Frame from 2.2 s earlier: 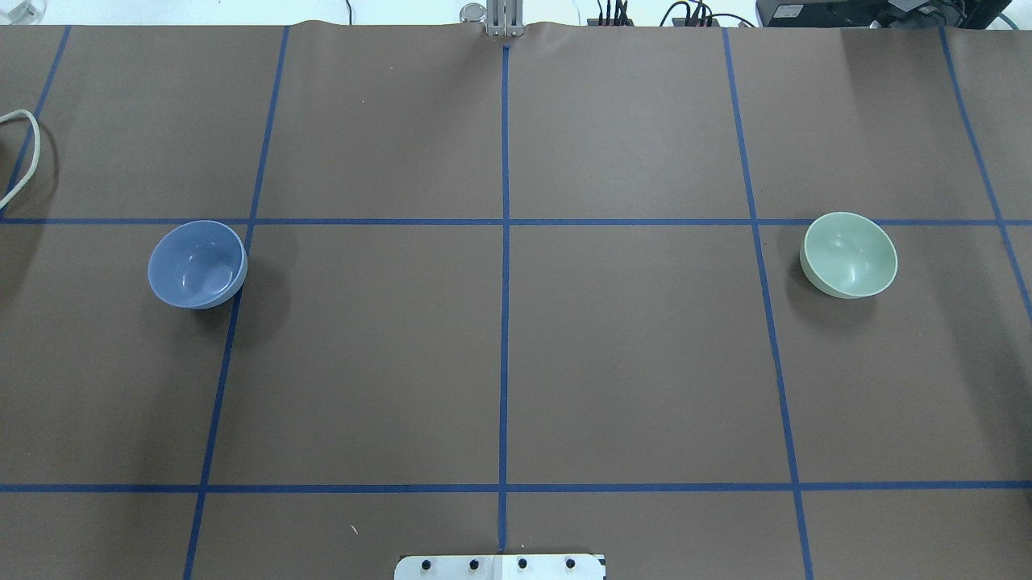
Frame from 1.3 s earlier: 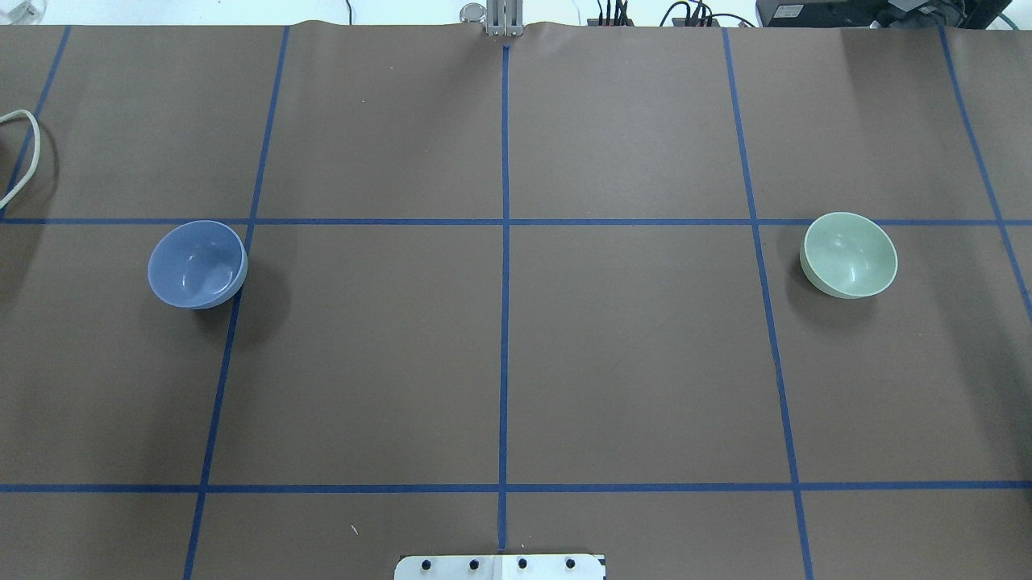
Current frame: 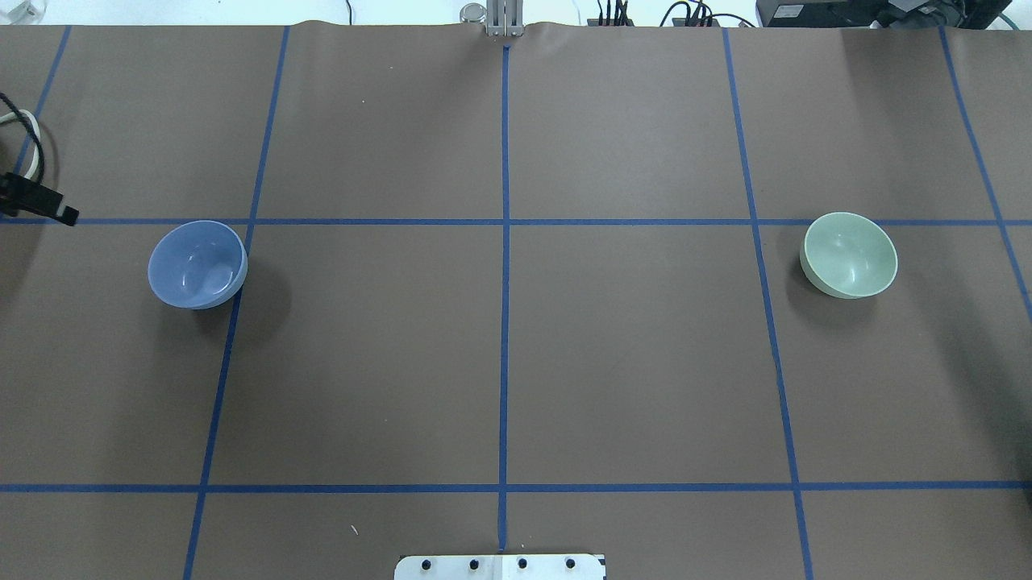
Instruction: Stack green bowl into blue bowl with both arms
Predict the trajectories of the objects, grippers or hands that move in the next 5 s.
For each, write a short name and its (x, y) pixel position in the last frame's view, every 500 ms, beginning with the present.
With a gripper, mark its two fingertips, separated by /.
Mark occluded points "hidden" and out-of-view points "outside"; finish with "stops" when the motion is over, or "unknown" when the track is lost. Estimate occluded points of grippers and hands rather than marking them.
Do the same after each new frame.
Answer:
blue bowl: (198, 264) (198, 264) (198, 264) (213, 250) (309, 256) (421, 268) (488, 293) (499, 306) stops
robot's left gripper: (21, 210)/(74, 220) (116, 238)/(169, 249) (148, 243)/(176, 249) (171, 240)/(173, 241) (254, 214)/(256, 214) (384, 246)/(386, 245) (444, 302)/(446, 302) (455, 312)/(457, 312) (446, 301)/(469, 300) (372, 231)/(432, 223) (175, 185)/(234, 191)
robot's right gripper: outside outside outside outside outside outside outside outside outside outside (996, 195)/outside

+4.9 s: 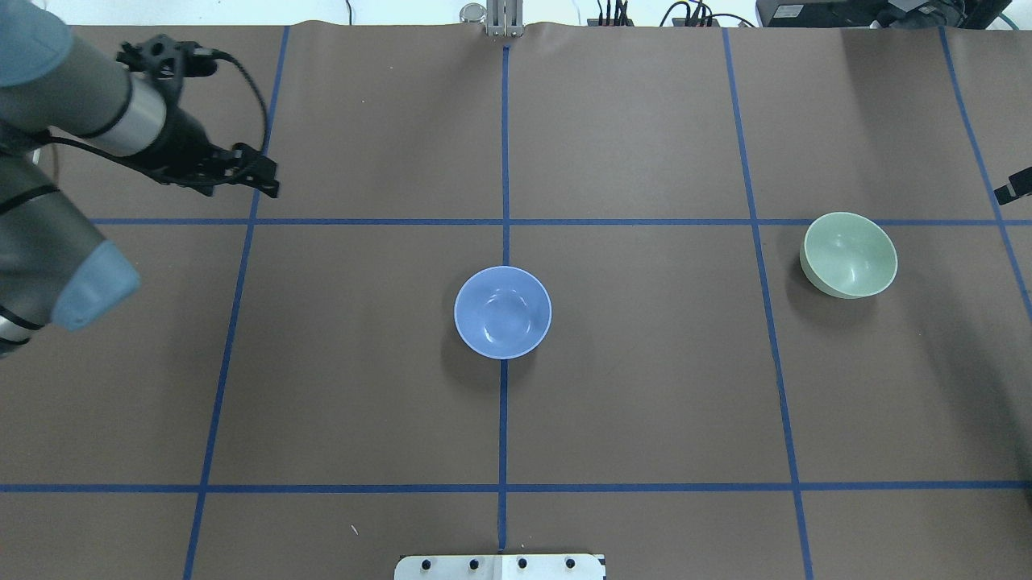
green bowl: (848, 255) (848, 255) (848, 255) (850, 255) (852, 255) (853, 255) (848, 255) (840, 249) (793, 223) (644, 226) (510, 278)
robot's left gripper: (216, 189)/(276, 191) outside/(28, 196) outside outside stops
robot's right gripper: (1006, 195)/outside (960, 192)/(1016, 181) (913, 211)/(969, 199) (881, 236)/(936, 221) (873, 242)/(920, 229) (891, 246)/(896, 244) (887, 244)/(889, 243) (885, 238)/(887, 237) (843, 213)/(846, 212) (671, 227)/(674, 227) (557, 284)/(560, 285)

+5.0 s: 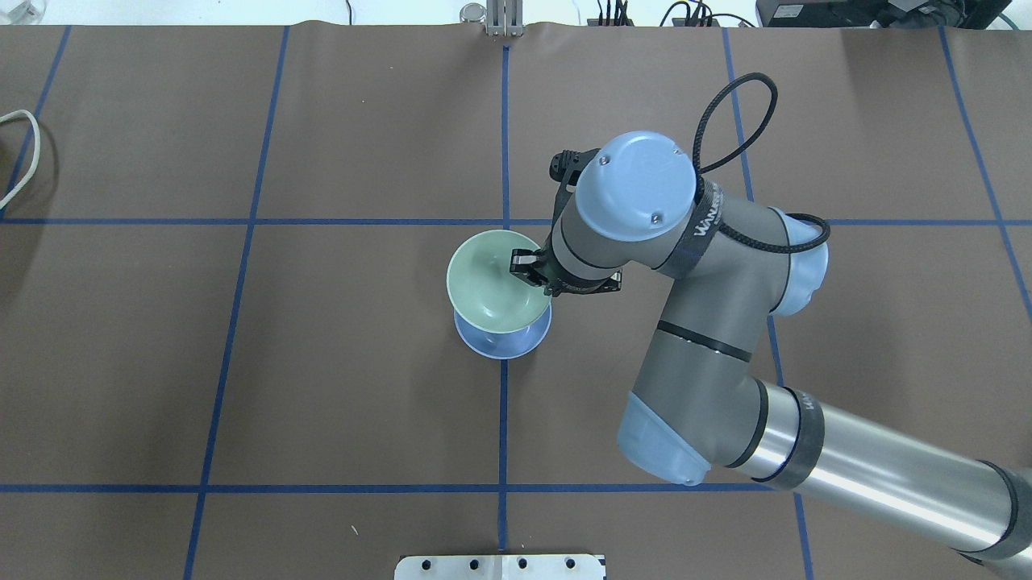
green bowl: (498, 282) (498, 297) (503, 306) stops
robot's right gripper: (554, 288)/(556, 288) (547, 304)/(550, 305) (554, 311)/(556, 311) (553, 313)/(556, 313) (548, 312)/(551, 312) (537, 304)/(566, 307) (572, 254)/(637, 258) (747, 157)/(812, 150) (977, 147)/outside outside outside

